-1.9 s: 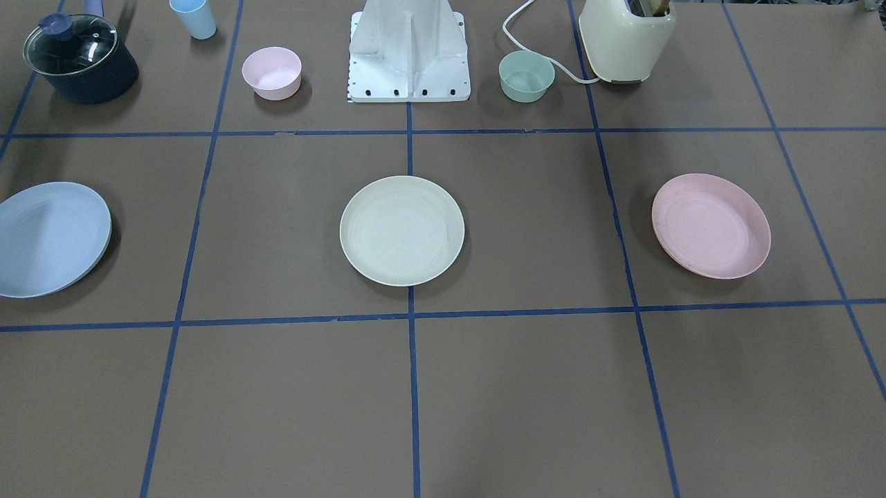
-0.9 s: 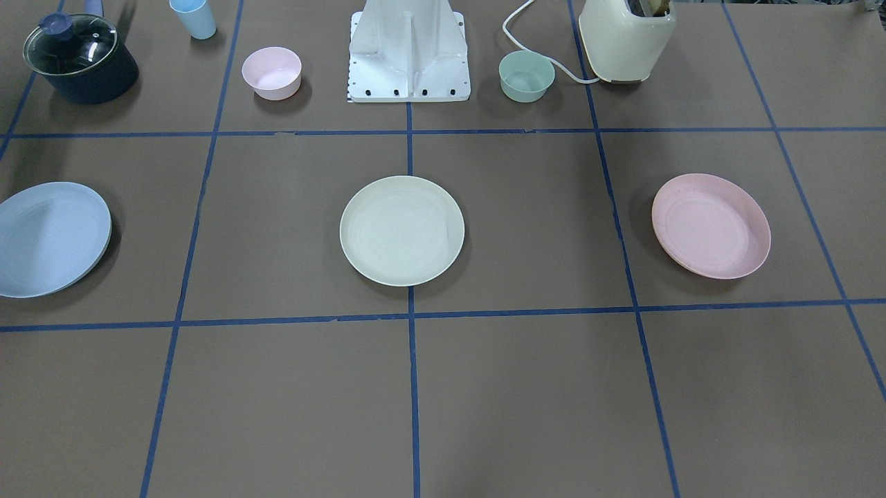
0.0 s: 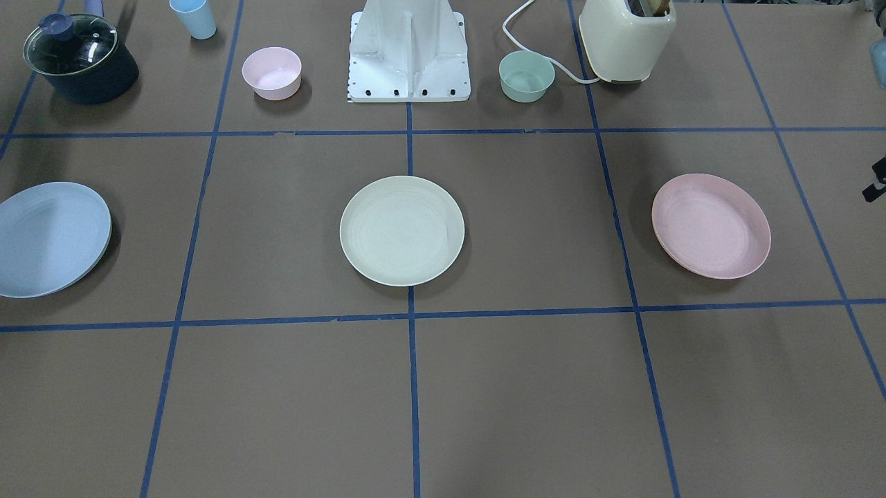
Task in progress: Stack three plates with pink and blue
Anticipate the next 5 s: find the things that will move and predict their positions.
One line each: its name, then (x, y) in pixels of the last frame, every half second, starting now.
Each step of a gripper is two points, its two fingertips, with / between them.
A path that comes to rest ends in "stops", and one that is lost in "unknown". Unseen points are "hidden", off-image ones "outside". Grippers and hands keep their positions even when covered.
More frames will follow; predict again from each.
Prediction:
pink plate: (712, 225) (712, 225) (712, 225) (712, 225) (712, 225) (712, 225) (712, 225) (709, 219) (704, 209) (696, 207) (681, 216)
robot's left gripper: outside/(859, 200) (839, 206)/(799, 202) (801, 209)/(764, 207) (781, 209)/(747, 208) (777, 210)/(747, 209) (773, 214)/(749, 213) (763, 217)/(750, 217) (753, 210)/(752, 210) (760, 192)/(758, 191) (746, 198)/(745, 198) (731, 204)/(729, 204)
robot's right gripper: outside outside outside outside outside outside outside outside outside (8, 257)/outside (8, 255)/outside

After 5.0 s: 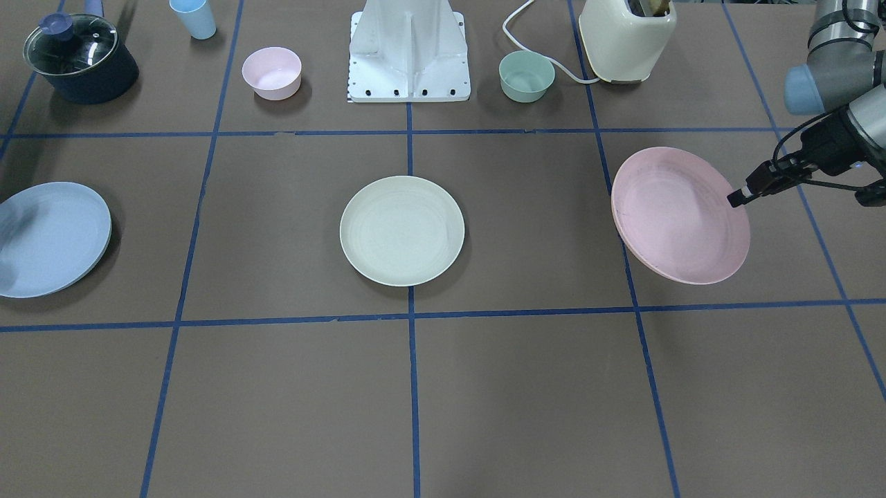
pink plate: (681, 216) (561, 231) (463, 239) (420, 228) (401, 224) stops
blue plate: (44, 239) (51, 247) (53, 253) (43, 252) (44, 255) (54, 260) (64, 266) (209, 255) (295, 238) (371, 220) (394, 212)
robot's left gripper: (731, 204)/(729, 204) (627, 224)/(626, 225) (509, 219)/(507, 219) (463, 211)/(462, 212) (460, 203)/(455, 204) (484, 194)/(454, 200) (539, 184)/(495, 185) (641, 208)/(590, 202) (701, 215)/(646, 206) (708, 217)/(653, 209) (709, 220)/(655, 212)
robot's right gripper: (8, 255)/outside (6, 253)/outside outside outside outside outside (32, 265)/(31, 265) (152, 254)/(150, 254) (267, 236)/(265, 236) (327, 218)/(325, 218) (346, 210)/(344, 211)

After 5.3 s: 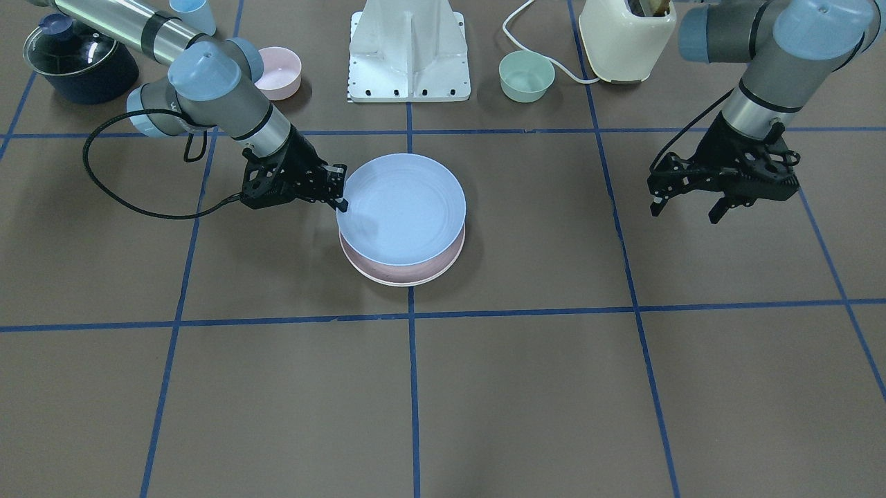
blue plate: (401, 209) (401, 216) (401, 223) stops
robot's left gripper: (710, 221)/(655, 214) (712, 225)/(658, 218) (729, 226)/(674, 216) (850, 236)/(785, 222) outside outside outside outside outside outside outside
robot's right gripper: (350, 210)/(348, 210) (340, 222)/(318, 224) (263, 243)/(218, 244) (115, 253)/(61, 261) outside outside outside outside outside stops

